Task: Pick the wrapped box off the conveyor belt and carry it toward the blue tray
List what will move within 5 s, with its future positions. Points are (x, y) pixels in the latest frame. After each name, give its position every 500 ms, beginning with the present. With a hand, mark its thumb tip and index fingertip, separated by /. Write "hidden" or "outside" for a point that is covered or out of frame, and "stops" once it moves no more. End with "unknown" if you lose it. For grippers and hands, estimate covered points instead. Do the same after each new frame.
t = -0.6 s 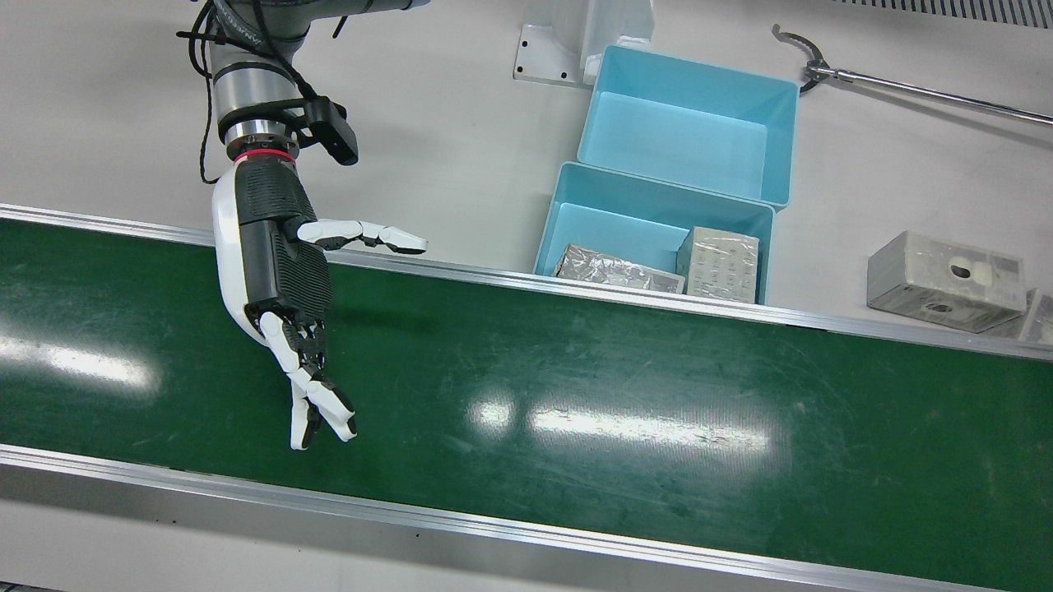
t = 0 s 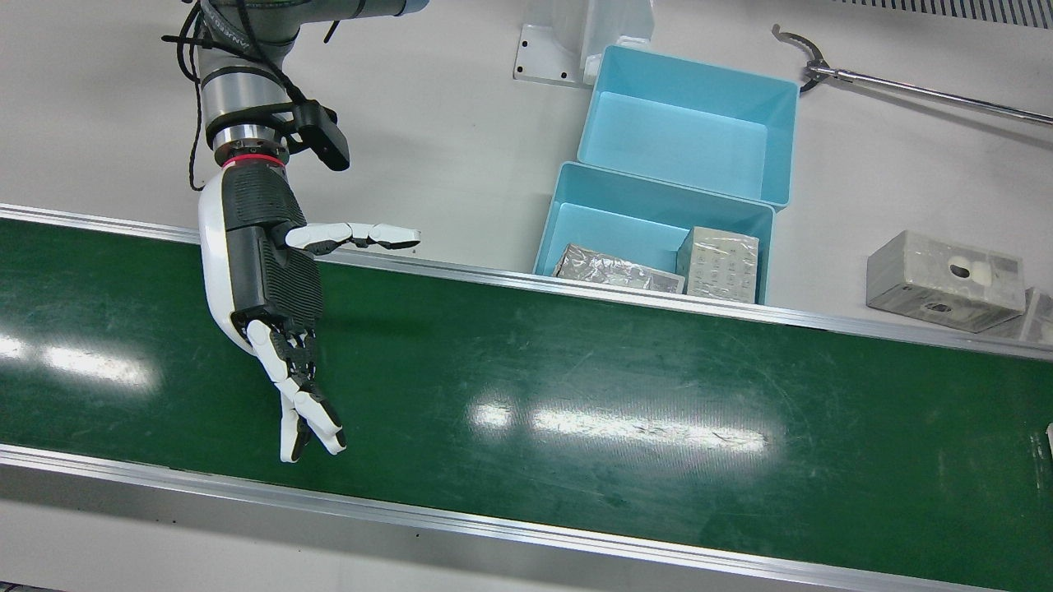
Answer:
plastic-wrapped grey box: (1051, 441) (1045, 441) (1038, 441) (1024, 439) (976, 430) (927, 421) (876, 414) (823, 406) (769, 399) (714, 391) (658, 383)
white and black robot hand: (418, 238)/(341, 449) (417, 240)/(338, 451) (416, 242)/(336, 454) (416, 244)/(338, 456) (424, 247)/(356, 461) (432, 250)/(371, 465) (434, 250)/(373, 464) (436, 251)/(375, 464) (436, 254)/(375, 466) stops

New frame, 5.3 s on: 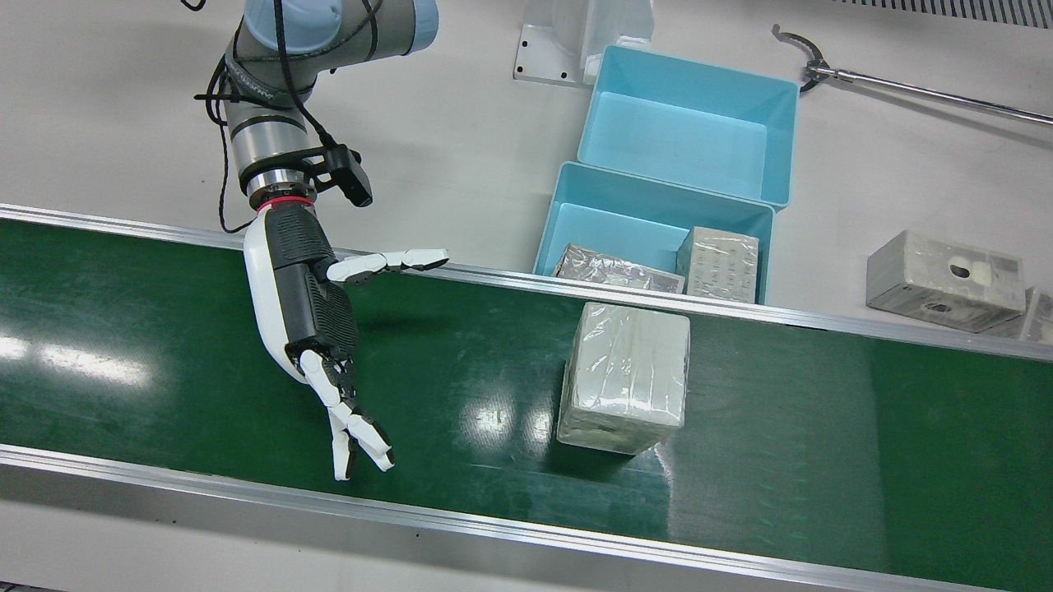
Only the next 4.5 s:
plastic-wrapped grey box: (624, 378) (555, 369) (487, 359) (459, 345) (490, 322) (611, 266) (733, 210) (854, 155) (863, 170) (873, 185)
white and black robot hand: (448, 257)/(390, 465) (451, 263)/(396, 461) (454, 269)/(401, 457) (453, 270)/(421, 429) (448, 263)/(462, 368) (559, 218)/(593, 321) (671, 172)/(724, 274) (783, 127)/(856, 227) (854, 94)/(937, 188) (924, 62)/(1019, 149)

